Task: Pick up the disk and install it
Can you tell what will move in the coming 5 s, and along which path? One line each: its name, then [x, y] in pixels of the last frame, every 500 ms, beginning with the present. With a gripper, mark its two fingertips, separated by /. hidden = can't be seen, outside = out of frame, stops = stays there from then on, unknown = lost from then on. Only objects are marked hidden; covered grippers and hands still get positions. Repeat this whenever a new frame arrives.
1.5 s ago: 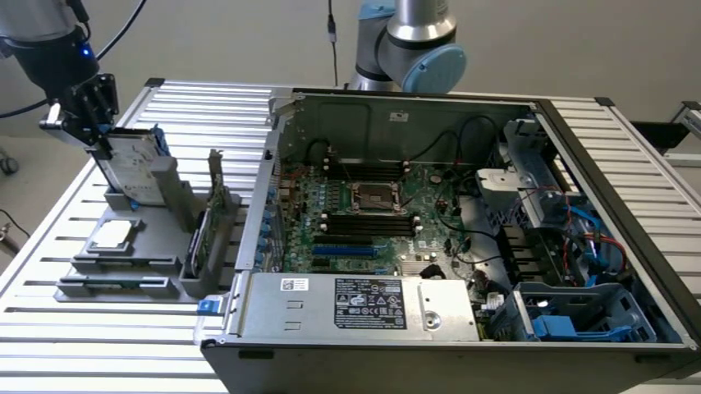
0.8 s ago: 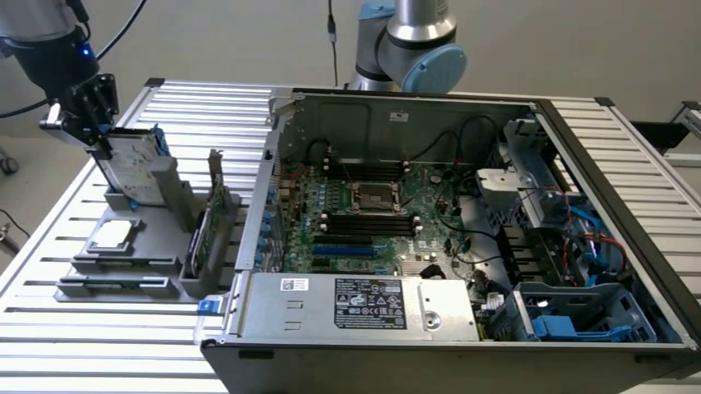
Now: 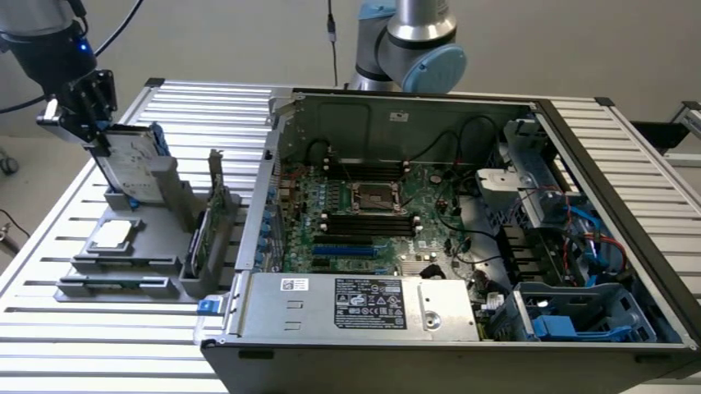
hard disk in blue caddy: [139, 165] [137, 162] [135, 158] [132, 152] [129, 145] [127, 137] [124, 128] [122, 120] [131, 107] [140, 93] [150, 79]
gripper: [114, 148]/[107, 158] [112, 144]/[105, 154] [109, 140]/[102, 149] [106, 134]/[99, 144] [103, 129]/[96, 139] [99, 122]/[92, 132] [97, 114]/[89, 124] [95, 102]/[87, 111] [103, 88]/[95, 97] [113, 73]/[105, 82] [123, 58]/[115, 67]

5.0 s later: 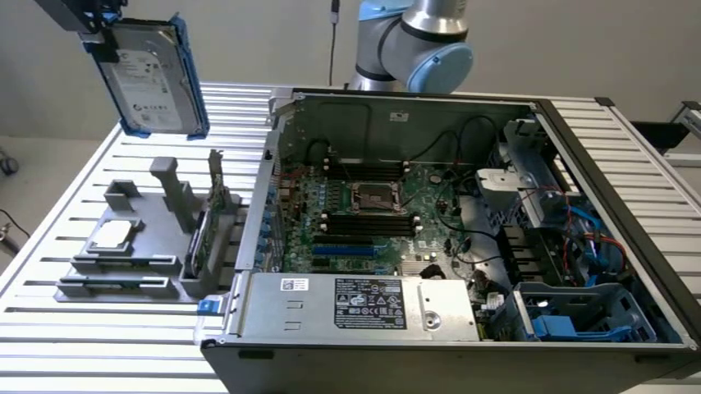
hard disk in blue caddy: [150, 79] [163, 66] [177, 59] [194, 60] [212, 64] [230, 68] [249, 72] [268, 77] [286, 83] [304, 90] [323, 97]
gripper: [123, 58]/[115, 67] [135, 44]/[127, 53] [150, 35]/[142, 44] [167, 35]/[160, 44] [186, 39]/[179, 48] [205, 42]/[199, 52] [224, 47]/[219, 57] [242, 52]/[238, 63] [256, 59]/[252, 70] [271, 66]/[268, 78] [288, 73]/[286, 85]

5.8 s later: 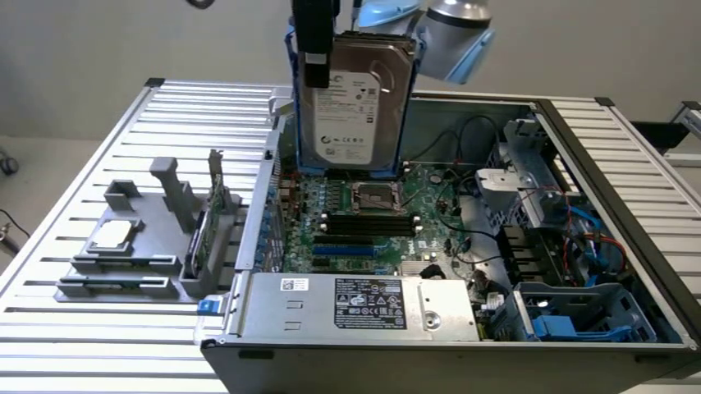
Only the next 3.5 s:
hard disk in blue caddy: [352, 107] [377, 113] [403, 119] [430, 126] [457, 134] [483, 141] [510, 149] [535, 159]
gripper: [323, 83]/[322, 96] [347, 90]/[347, 103] [371, 96]/[372, 110] [396, 102]/[399, 117] [421, 109]/[425, 124] [447, 117]/[452, 133] [471, 125]/[477, 141] [494, 133]/[502, 151]

